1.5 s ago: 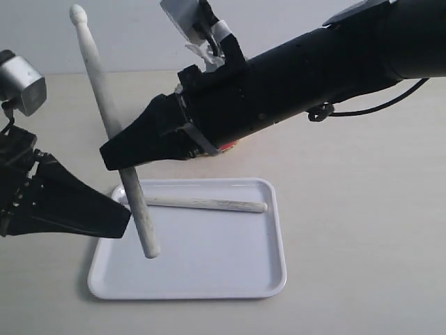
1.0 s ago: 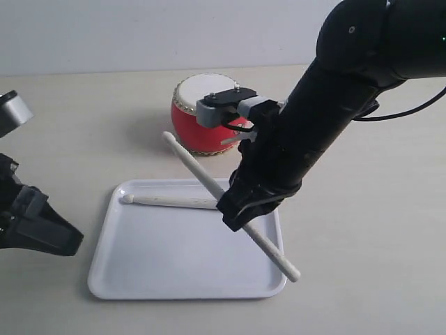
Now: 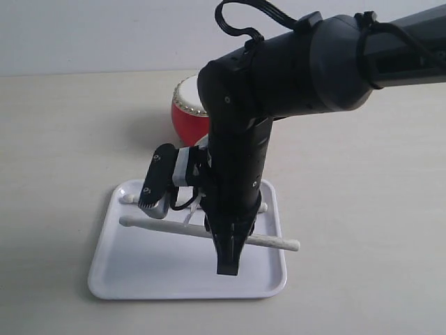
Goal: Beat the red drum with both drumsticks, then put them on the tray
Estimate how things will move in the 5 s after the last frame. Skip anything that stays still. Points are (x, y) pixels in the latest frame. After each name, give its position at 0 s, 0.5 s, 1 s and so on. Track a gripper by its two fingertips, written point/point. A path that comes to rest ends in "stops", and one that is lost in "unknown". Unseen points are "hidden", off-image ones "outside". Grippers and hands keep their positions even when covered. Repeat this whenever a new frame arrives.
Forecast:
white wooden drumstick: (210, 233) (204, 241) (198, 249) (193, 255) (190, 258) (186, 261) stops
robot's left gripper: outside outside outside (6, 239)/(6, 239) (8, 246)/(8, 246) (10, 240)/(10, 240) (11, 237)/(11, 237) (6, 229)/(6, 229) outside outside outside
robot's right gripper: (225, 249)/(226, 237) (224, 271)/(224, 258) (191, 271)/(192, 258) (210, 269)/(212, 256) (208, 268)/(211, 243) (189, 115)/(197, 97) (338, 66)/(350, 53) stops

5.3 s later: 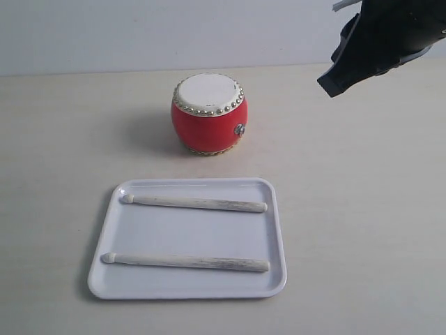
robot's right gripper: (337, 65)/(349, 53) (336, 65)/(349, 53) (336, 65)/(349, 53) (334, 62)/(347, 50) (334, 62)/(347, 50) (334, 62)/(346, 50) (329, 65)/(342, 53) outside outside outside outside

